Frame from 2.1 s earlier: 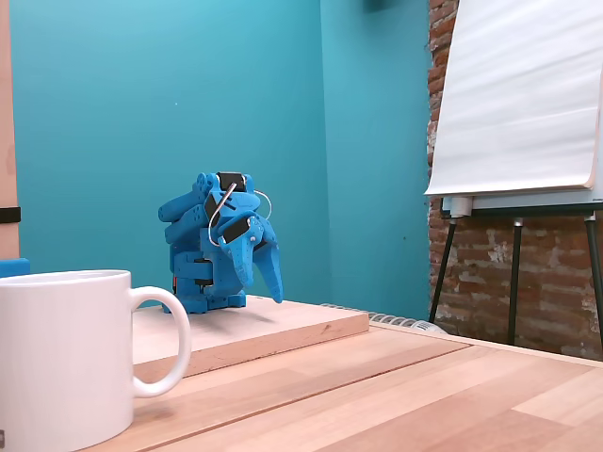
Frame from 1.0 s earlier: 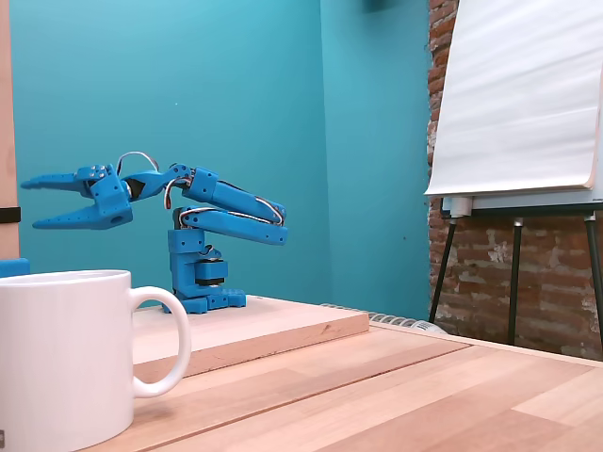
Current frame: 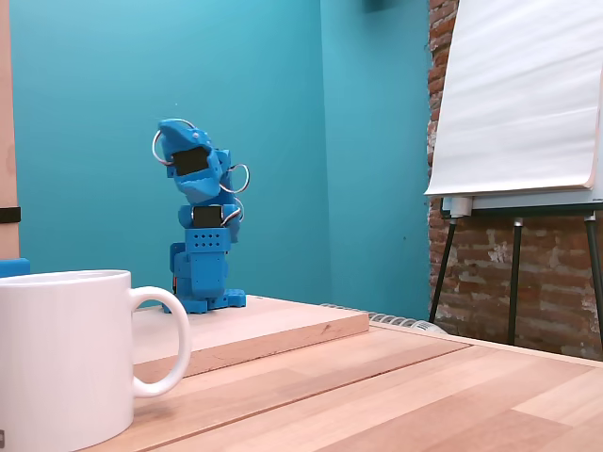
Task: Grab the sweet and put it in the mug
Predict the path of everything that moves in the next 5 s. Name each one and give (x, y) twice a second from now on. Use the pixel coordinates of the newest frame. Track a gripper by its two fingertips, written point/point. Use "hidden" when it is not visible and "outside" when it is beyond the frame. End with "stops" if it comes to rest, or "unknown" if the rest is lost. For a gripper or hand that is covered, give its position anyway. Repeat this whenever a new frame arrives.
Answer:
white and yellow wrapped sweet: hidden hidden hidden hidden hidden hidden (171, 331) (247, 325) stops
blue robot gripper: (163, 126)/(182, 186) (282, 169)/(271, 228) (302, 205)/(285, 257) (307, 228)/(285, 274) (307, 228)/(285, 274) (307, 228)/(285, 274) (307, 228)/(285, 274) (307, 228)/(285, 274) (299, 147)/(284, 202) (293, 114)/(282, 170) (300, 134)/(279, 185)

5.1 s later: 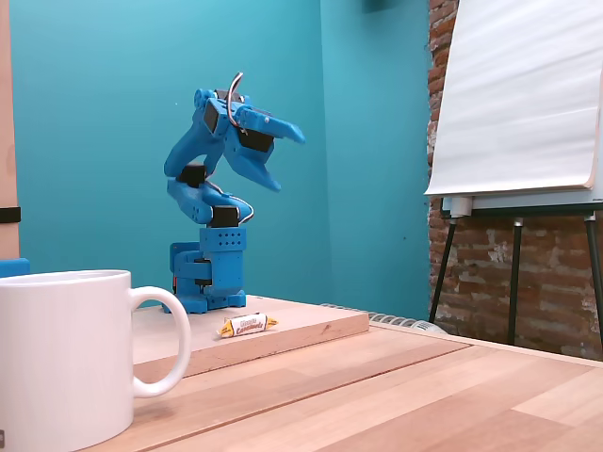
blue robot gripper: (302, 140)/(279, 189) (263, 229)/(238, 250) (240, 269)/(224, 276) (236, 279)/(222, 285) (247, 291)/(229, 296) (264, 311)/(240, 310) (263, 317)/(239, 314) (257, 321)/(235, 316) (252, 324)/(231, 318) (243, 326)/(230, 318) (238, 327)/(231, 318)

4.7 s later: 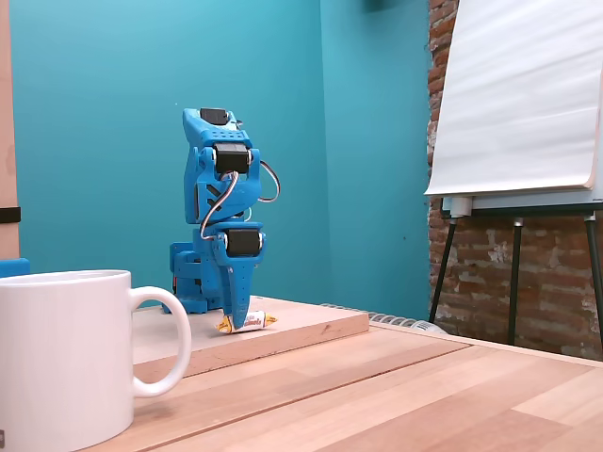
white and yellow wrapped sweet: (246, 322) (246, 321) (257, 258) (181, 228) (114, 196) (77, 186) (55, 202) (42, 193) (40, 185) hidden hidden
blue robot gripper: (238, 327)/(231, 318) (238, 327)/(231, 318) (246, 257)/(240, 254) (169, 224)/(171, 223) (100, 189)/(112, 193) (62, 178)/(79, 184) (38, 195)/(57, 199) (24, 183)/(45, 190) (24, 171)/(45, 184) (35, 156)/(56, 188) (47, 141)/(66, 193)

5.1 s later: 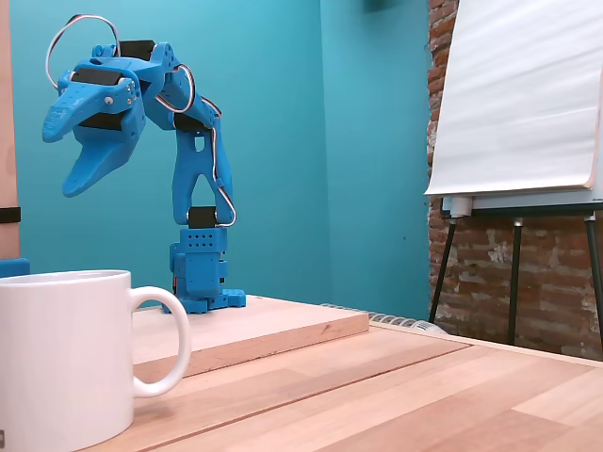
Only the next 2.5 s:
blue robot gripper: (49, 138)/(68, 194) (84, 175)/(87, 187) (178, 149)/(180, 155) (254, 162)/(255, 168) (243, 248)/(241, 252) (240, 287)/(238, 289)

